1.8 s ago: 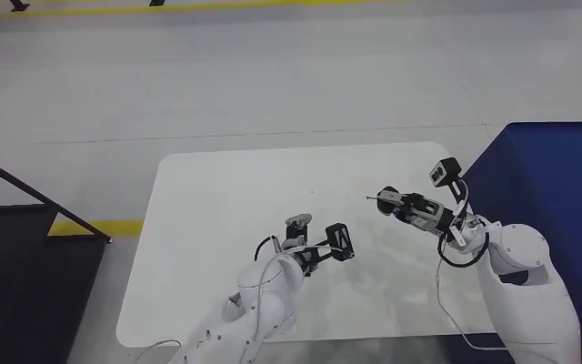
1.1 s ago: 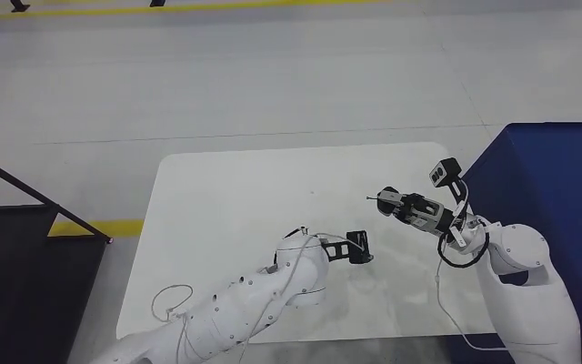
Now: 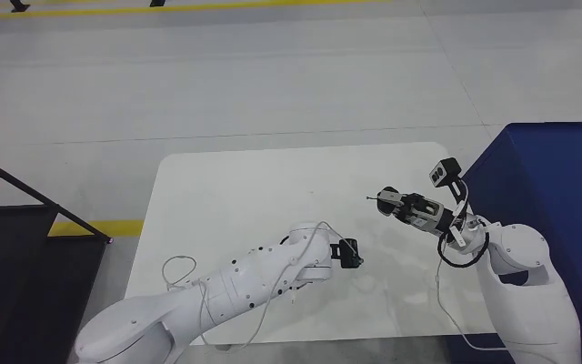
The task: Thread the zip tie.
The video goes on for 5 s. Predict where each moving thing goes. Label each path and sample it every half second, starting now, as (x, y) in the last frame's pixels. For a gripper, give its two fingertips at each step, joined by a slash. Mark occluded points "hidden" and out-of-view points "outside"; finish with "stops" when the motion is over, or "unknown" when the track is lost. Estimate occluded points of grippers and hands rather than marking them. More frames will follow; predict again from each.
black zip tie: (390, 201) (390, 201) (390, 201) (390, 201) (392, 200) (394, 205) (385, 227) (388, 232) stops
black zip tie: hidden hidden hidden hidden hidden (356, 213) (348, 203) (356, 212) (362, 215) stops
robot's left gripper: (308, 257)/(308, 274) (307, 262)/(307, 271) (316, 261)/(317, 262) (333, 247)/(333, 248) (366, 238)/(366, 239) (372, 233)/(372, 234) (352, 202)/(353, 202) (363, 214)/(363, 214) (370, 215)/(370, 215) stops
robot's right gripper: (377, 194)/(377, 194) (377, 194)/(377, 194) (377, 194)/(377, 194) (377, 194)/(377, 194) (380, 193)/(380, 194) (380, 195)/(380, 195) (371, 215)/(371, 215) (378, 227)/(378, 227) stops

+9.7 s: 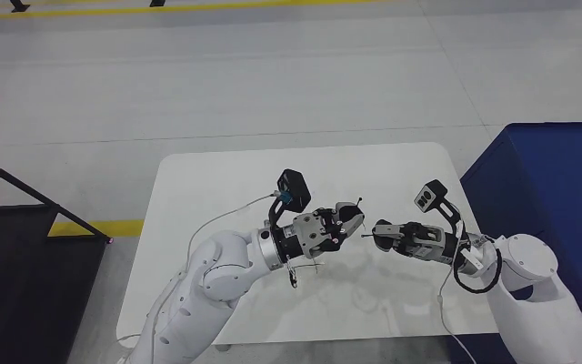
black zip tie: (385, 236) (385, 236) (385, 236) (385, 234) (383, 234) (384, 229) (388, 224) (389, 221) stops
black zip tie: (358, 214) (359, 216) (359, 219) (354, 220) (352, 223) (362, 215) (370, 208) (372, 205) (372, 201) stops
robot's left gripper: (366, 215)/(366, 216) (365, 222)/(365, 223) (366, 220)/(367, 221) (359, 218)/(359, 218) (358, 225)/(358, 225) (343, 202)/(360, 236) (327, 189)/(353, 241) (322, 182)/(354, 250) (339, 194)/(364, 255) (357, 200)/(372, 229) (363, 207)/(370, 221)
robot's right gripper: (371, 230)/(371, 230) (371, 230)/(371, 230) (371, 230)/(371, 230) (372, 227)/(372, 227) (369, 227)/(369, 228) (370, 225)/(370, 225) (373, 219)/(373, 219) (375, 215)/(375, 216) stops

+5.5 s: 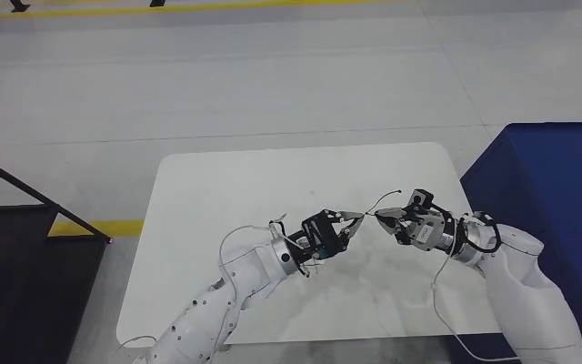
black zip tie: (389, 217) (401, 207) (416, 201) (418, 207) (426, 233) (433, 260) (411, 260) (381, 255) (356, 256) (333, 259) (310, 261)
black zip tie: (377, 202) (376, 205) (379, 211) (390, 220) (390, 250) (389, 280) (367, 276) (340, 263) (326, 256) (314, 250) (303, 244)
robot's left gripper: (365, 214)/(366, 215) (365, 217)/(365, 218) (363, 219)/(364, 219) (329, 189)/(357, 237) (299, 169)/(328, 216) stops
robot's right gripper: (374, 212)/(374, 213) (391, 197)/(391, 197) (401, 193)/(401, 193) (401, 195)/(401, 196) (398, 196)/(398, 197) (398, 258)/(398, 259) (394, 234)/(393, 236) (374, 262)/(373, 262) (319, 225)/(319, 226) (303, 226)/(308, 247) (379, 153)/(356, 181)

